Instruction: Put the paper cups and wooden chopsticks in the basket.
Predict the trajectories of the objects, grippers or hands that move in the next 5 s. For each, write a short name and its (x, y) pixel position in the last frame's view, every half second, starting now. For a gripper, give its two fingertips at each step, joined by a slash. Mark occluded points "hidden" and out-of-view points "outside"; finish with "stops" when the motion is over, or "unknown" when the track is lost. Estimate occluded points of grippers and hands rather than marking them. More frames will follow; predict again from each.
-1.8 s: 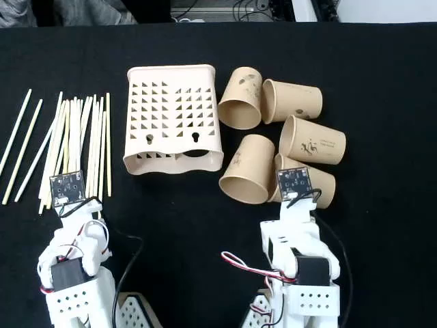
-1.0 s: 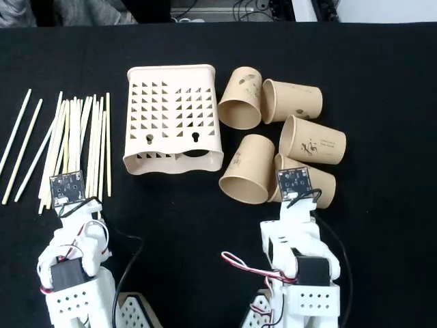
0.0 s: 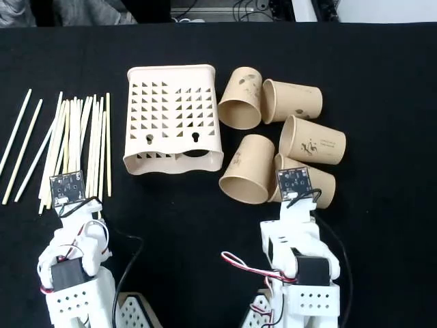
beige plastic basket: (173, 119) (173, 119) (173, 119) (173, 119) (173, 119) (173, 118) (180, 115) (171, 135) (173, 147) (173, 148) (172, 150)
left gripper: (79, 207)/(85, 206) (79, 207)/(85, 206) (87, 181)/(95, 179) (101, 161)/(123, 158) (117, 159)/(148, 158) (124, 158)/(148, 157) (132, 151)/(141, 150) (113, 139)/(121, 138) (113, 129)/(121, 130) (90, 156)/(101, 155) (68, 183)/(82, 179)
right gripper: (287, 208)/(293, 207) (287, 208)/(293, 207) (290, 207)/(295, 207) (293, 207)/(298, 206) (294, 207)/(300, 206) (294, 207)/(300, 206) (294, 207)/(300, 206) (294, 207)/(300, 206) (294, 207)/(300, 206) (280, 204)/(292, 194) (266, 201)/(283, 181)

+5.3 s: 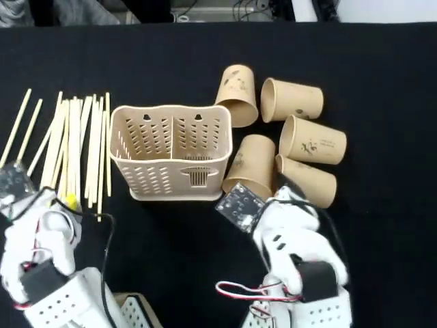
brown paper cup: (250, 169) (250, 169) (252, 165) (256, 171) (257, 158) (230, 142) (195, 133) (197, 136) stops
brown paper cup: (303, 182) (303, 182) (305, 183) (305, 183) (304, 183) (302, 183) (301, 182) (301, 182) (301, 182) (301, 182) (298, 193)
left gripper: (55, 200)/(70, 194) (80, 200)/(89, 198) stops
right gripper: (258, 199)/(279, 174) (243, 184)/(254, 168) (257, 180)/(263, 174) (277, 173)/(283, 169) (288, 161)/(296, 156) (264, 132)/(272, 128) (217, 113)/(224, 107) (241, 113)/(246, 100) (262, 130)/(270, 114) (277, 173)/(297, 161) (283, 187)/(301, 174)

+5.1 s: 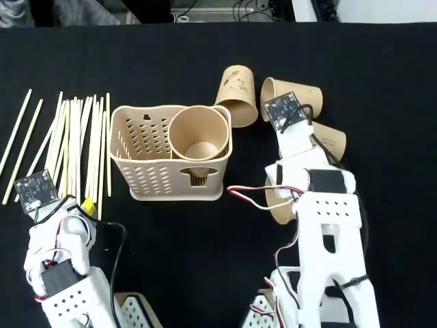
brown paper cup: (298, 195) (302, 195) (307, 195) (305, 185) (282, 168) (232, 144) (199, 122) (208, 109) (197, 133) stops
right gripper: (283, 189)/(300, 175) (290, 192)/(315, 170) (298, 195)/(329, 166) (303, 186)/(314, 174) (300, 157)/(308, 152) (255, 126)/(264, 121) (218, 105)/(227, 99) (229, 95)/(238, 90) (204, 118)/(216, 106) (251, 113)/(261, 99) (253, 118)/(272, 102)

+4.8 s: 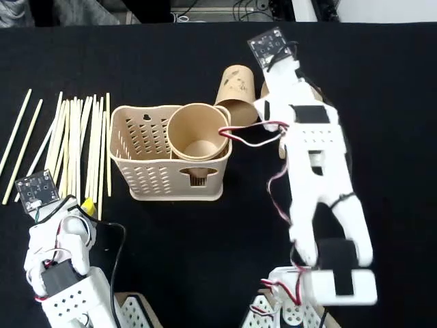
brown paper cup: (236, 96) (236, 96) (235, 97) (238, 105) (265, 89) (234, 122) (209, 128) (194, 126) (196, 129) (198, 133) (198, 133)
brown paper cup: (291, 100) (291, 100) (291, 100) (291, 100) (291, 100) (291, 100) (291, 100) (291, 100) (291, 100) (291, 100) (301, 99)
right gripper: (261, 113)/(279, 100) (242, 124)/(263, 105) (240, 115)/(250, 105) (246, 105)/(254, 98) (286, 78)/(295, 75) (261, 101)/(270, 97) (232, 111)/(242, 103) (217, 113)/(230, 101) (240, 105)/(262, 93) (264, 98)/(294, 85) (281, 95)/(300, 85)

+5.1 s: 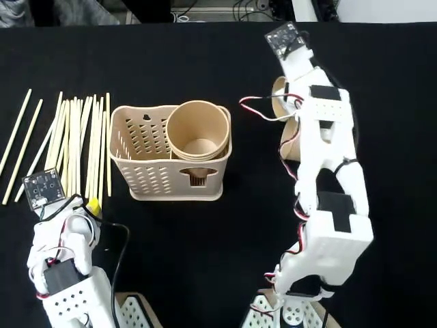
brown paper cup: (302, 98) (309, 98) (295, 120) (285, 139) (294, 139) (301, 136) (307, 129) (296, 112) (214, 96) (178, 126) (172, 124)
brown paper cup: (312, 143) (315, 163) (312, 177) (309, 188) (309, 189) (309, 191) (309, 201) (309, 197) (309, 194) hidden hidden
right gripper: (285, 95)/(301, 85) (302, 94)/(318, 81) (295, 92)/(317, 80) (286, 99)/(313, 85) (272, 137)/(298, 114) (288, 136)/(306, 118) (302, 126)/(311, 118) (305, 102)/(312, 96) (247, 68)/(257, 64) (197, 94)/(205, 89) (186, 92)/(195, 87)

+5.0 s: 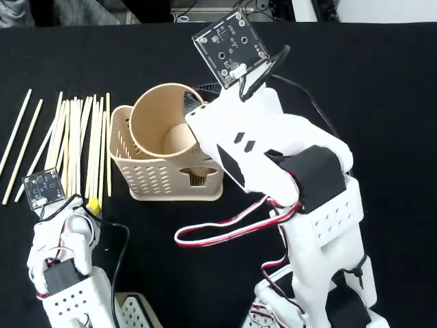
brown paper cup: (172, 124) (184, 106) (189, 121) (197, 130) stops
brown paper cup: hidden hidden hidden (309, 194) (309, 194) (309, 193) (311, 191) (319, 182) (322, 176) (314, 161) (274, 120)
right gripper: (186, 92)/(195, 87) (203, 76)/(212, 71) (221, 102)/(239, 91) (282, 140)/(311, 122) (292, 180)/(320, 161) (289, 183)/(316, 162) (288, 182)/(314, 159) (308, 179)/(330, 160) (317, 173)/(331, 161) (321, 155)/(329, 149) (306, 104)/(314, 100)

